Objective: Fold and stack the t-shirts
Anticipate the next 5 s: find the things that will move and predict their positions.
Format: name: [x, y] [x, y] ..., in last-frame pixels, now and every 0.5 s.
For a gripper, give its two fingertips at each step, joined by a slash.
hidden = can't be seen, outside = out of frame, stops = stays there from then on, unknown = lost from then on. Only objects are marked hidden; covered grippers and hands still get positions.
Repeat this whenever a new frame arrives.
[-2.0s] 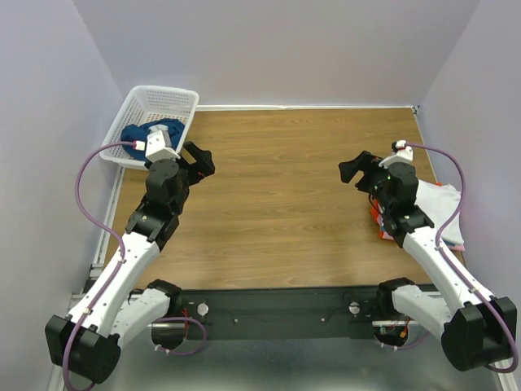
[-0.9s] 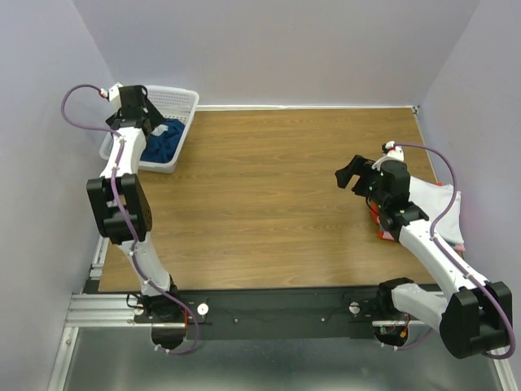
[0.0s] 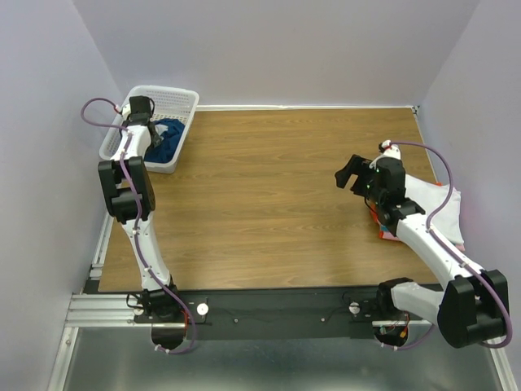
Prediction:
blue t-shirt with cartoon print: [155, 140] [158, 138] [162, 114] [207, 127] [282, 179] [280, 211] [279, 224] [279, 224] [279, 224] [280, 218] [288, 173]
robot's left gripper: [151, 148]/[151, 148] [139, 114]/[139, 114] [146, 62]/[146, 62] [194, 12]/[194, 12] [266, 77]/[266, 77] [251, 165]/[251, 165] [246, 170]/[246, 170] [245, 169]/[245, 169] [245, 169]/[245, 169] [243, 166]/[243, 166] [235, 121]/[235, 121]
robot's right gripper: [337, 173]/[361, 180] [342, 169]/[366, 176] [348, 163]/[372, 171] [353, 161]/[377, 170] [355, 162]/[380, 171] [325, 192]/[348, 195] [303, 219]/[325, 220] [306, 223]/[322, 225] [314, 226]/[314, 226] [323, 209]/[323, 209] [357, 138]/[357, 138]

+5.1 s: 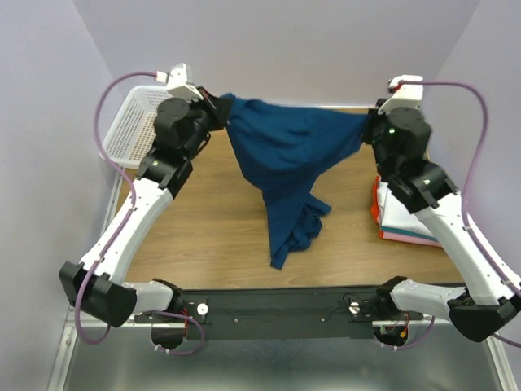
blue t-shirt with cartoon print: [290, 160] [274, 94] [265, 159] [269, 208] [244, 191] [244, 191] [248, 192] [258, 195] [274, 197] [292, 199] [296, 199]
robot's left gripper: [229, 98]/[229, 98] [175, 42]/[175, 42] [162, 65]/[162, 65] [240, 104]/[265, 98] [231, 142]/[256, 137] [227, 191]/[250, 186] [232, 194]/[255, 188] [236, 187]/[258, 182] [273, 168]/[294, 166] [273, 167]/[296, 167] [246, 196]/[270, 195]
robot's right gripper: [372, 113]/[372, 113] [448, 55]/[448, 55] [463, 52]/[463, 52] [356, 87]/[356, 87] [331, 122]/[358, 122] [301, 140]/[323, 138] [301, 157]/[322, 157] [312, 198]/[335, 203] [283, 250]/[306, 248] [272, 245]/[296, 239] [311, 204]/[337, 209]

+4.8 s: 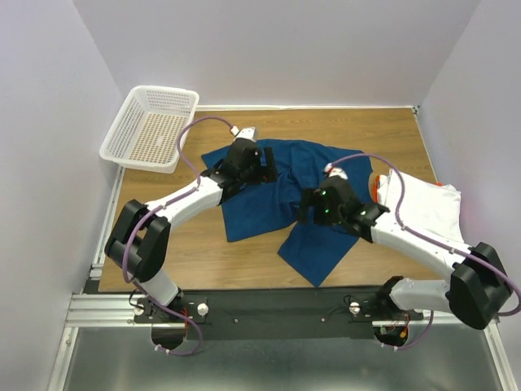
blue t-shirt with cartoon print: [297, 200] [294, 198] [292, 188] [291, 183] stops
robot's left gripper: [252, 175]/[276, 174] [238, 195]/[260, 191] [224, 175]/[245, 169] [208, 172]/[231, 165] [187, 208]/[209, 195] [193, 203]/[203, 197] [200, 201]/[200, 201] [197, 202]/[197, 202] stops
robot's right gripper: [297, 215]/[322, 216] [320, 200]/[344, 206] [317, 178]/[340, 184] [327, 163]/[352, 170] [339, 181]/[363, 190] [339, 185]/[363, 194] [340, 188]/[364, 197] [321, 212]/[347, 215] [330, 244]/[356, 253] [340, 252]/[360, 261] [344, 250]/[344, 250]

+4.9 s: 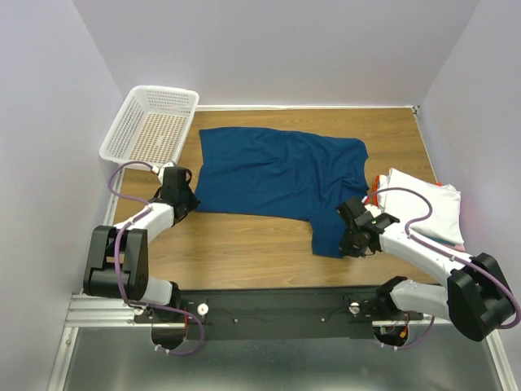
blue t-shirt with cartoon print: [291, 182] [284, 173] [281, 147] [281, 150] [281, 176] [285, 200] [280, 208] [276, 203] [277, 198] [284, 183] [290, 200]
robot's left gripper: [194, 202]/[194, 202] [194, 183]/[194, 183] [176, 113]/[176, 113] [135, 72]/[135, 72] [81, 96]/[81, 96] [114, 93]/[114, 93] [188, 137]/[188, 137] [202, 128]/[202, 128] [204, 117]/[204, 117] [187, 117]/[187, 117] [127, 127]/[127, 127]
robot's right gripper: [344, 251]/[345, 252] [345, 204]/[345, 204] [371, 127]/[371, 127] [438, 80]/[438, 80] [504, 67]/[504, 67] [477, 67]/[477, 67] [348, 112]/[348, 112] [346, 117]/[346, 117] [339, 108]/[339, 108] [373, 101]/[373, 101] [461, 105]/[461, 105]

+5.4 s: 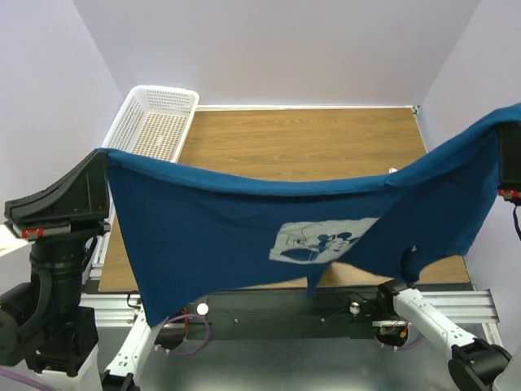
blue t-shirt with cartoon print: [293, 226] [287, 223] [275, 232] stops
robot's left gripper: [100, 147]/[100, 147] [180, 145]/[180, 145] [200, 164]/[200, 164] [201, 147]/[201, 147] [198, 150]/[198, 150] [204, 151]/[224, 136] [211, 192]/[232, 182] [212, 201]/[233, 192] stops
robot's right gripper: [505, 106]/[505, 106] [376, 100]/[376, 100] [343, 147]/[343, 147] [339, 139]/[339, 139] [333, 139]/[333, 139] [320, 137]/[344, 142] [309, 165]/[330, 170] [301, 161]/[321, 167] [292, 144]/[310, 150] [286, 136]/[305, 139] [310, 144]/[331, 142]

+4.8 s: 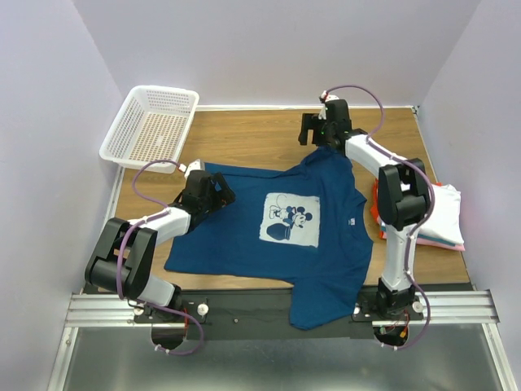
robot's left gripper: [213, 203]/[234, 194] [214, 202]/[234, 193] [214, 202]/[234, 193] [214, 201]/[235, 192] [215, 201]/[236, 192] [218, 184]/[239, 175] [218, 186]/[239, 177] [218, 186]/[238, 177] [219, 173]/[240, 164] [219, 172]/[239, 163] [219, 162]/[239, 152]
robot's right gripper: [299, 139]/[321, 139] [316, 152]/[332, 151] [321, 155]/[323, 154] [314, 142]/[315, 141] [301, 140]/[322, 138] [318, 156]/[342, 160] [324, 177]/[347, 185] [324, 177]/[347, 183] [296, 184]/[318, 184] [279, 204]/[300, 201] [279, 203]/[300, 201]

